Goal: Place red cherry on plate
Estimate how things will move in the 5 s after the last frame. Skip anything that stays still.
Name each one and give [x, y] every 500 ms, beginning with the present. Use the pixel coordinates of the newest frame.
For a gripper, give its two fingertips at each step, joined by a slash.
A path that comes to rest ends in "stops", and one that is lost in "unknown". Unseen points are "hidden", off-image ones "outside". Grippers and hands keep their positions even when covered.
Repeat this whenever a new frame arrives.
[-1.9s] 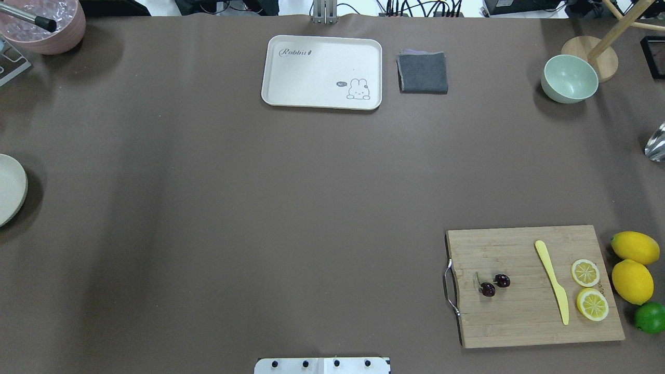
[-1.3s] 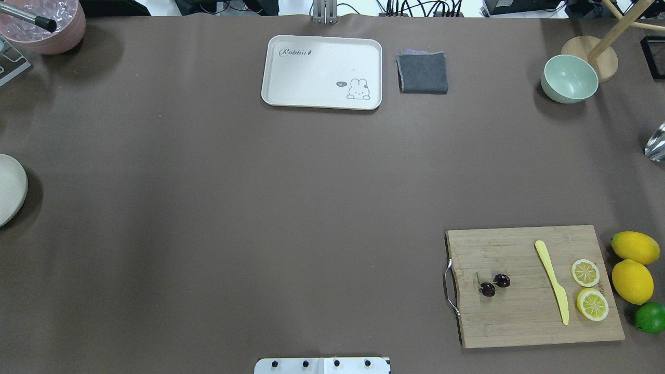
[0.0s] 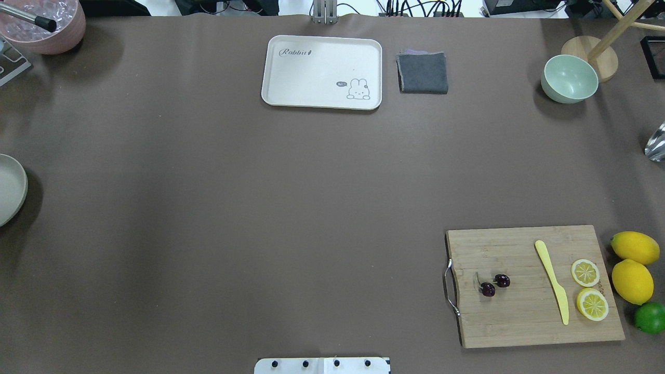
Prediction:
round cream plate: [0, 193] [0, 193] [0, 201] [6, 192] [22, 167] [85, 130] [219, 131] [302, 165] [318, 201] stops
robot's left gripper: outside outside outside outside outside [43, 144]/[44, 144] [177, 147]/[179, 146] [258, 182]/[259, 181] [277, 216]/[279, 215] [271, 222]/[284, 216] [248, 198]/[281, 186]
robot's right gripper: outside outside outside outside outside outside outside outside outside [649, 122]/outside [571, 156]/[610, 151]

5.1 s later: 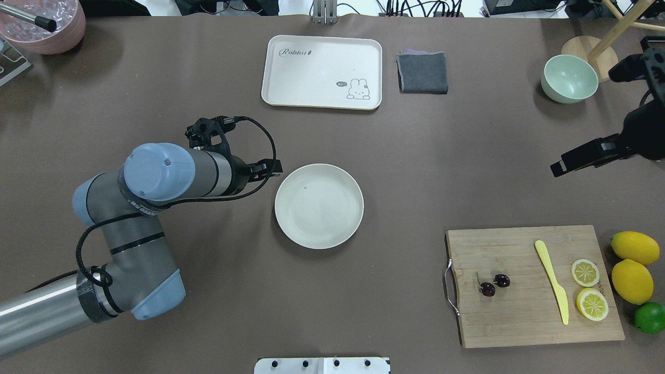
robot's left gripper: [241, 186]/[276, 175] [229, 169]/[264, 160] [218, 159]/[253, 150] [213, 155]/[249, 146] [214, 157]/[249, 148] [216, 158]/[251, 150] [217, 159]/[253, 150] [217, 159]/[252, 150] [215, 157]/[250, 148] [209, 156]/[244, 147] [169, 153]/[206, 151]
robot's right gripper: [554, 172]/[592, 163] [511, 225]/[544, 204] [469, 273]/[501, 250] [457, 294]/[491, 276] [464, 294]/[495, 280] [466, 293]/[495, 283] [475, 290]/[486, 286] [469, 281]/[479, 277] [409, 243]/[419, 241] [334, 208]/[345, 206] [316, 198]/[327, 197]

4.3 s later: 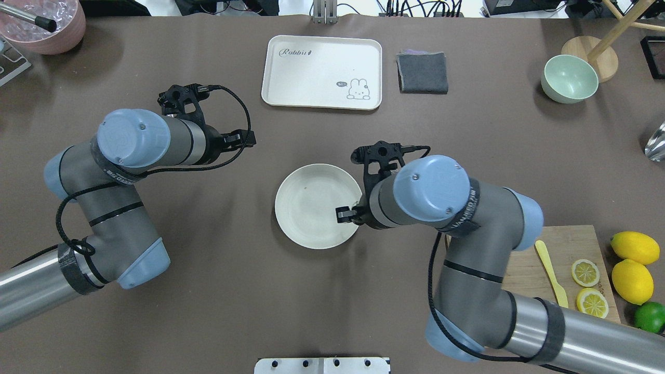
robot's left gripper: [213, 156]/[248, 146] [188, 155]/[224, 149] [123, 143]/[160, 145] [76, 129]/[113, 131] [43, 127]/[81, 131] outside outside outside outside stops
robot's right gripper: [356, 219]/[367, 217] [318, 198]/[328, 197] [316, 202]/[326, 201] [309, 206]/[319, 204] [290, 194]/[326, 193] [346, 164]/[388, 162] [508, 147]/[551, 138] outside outside outside outside

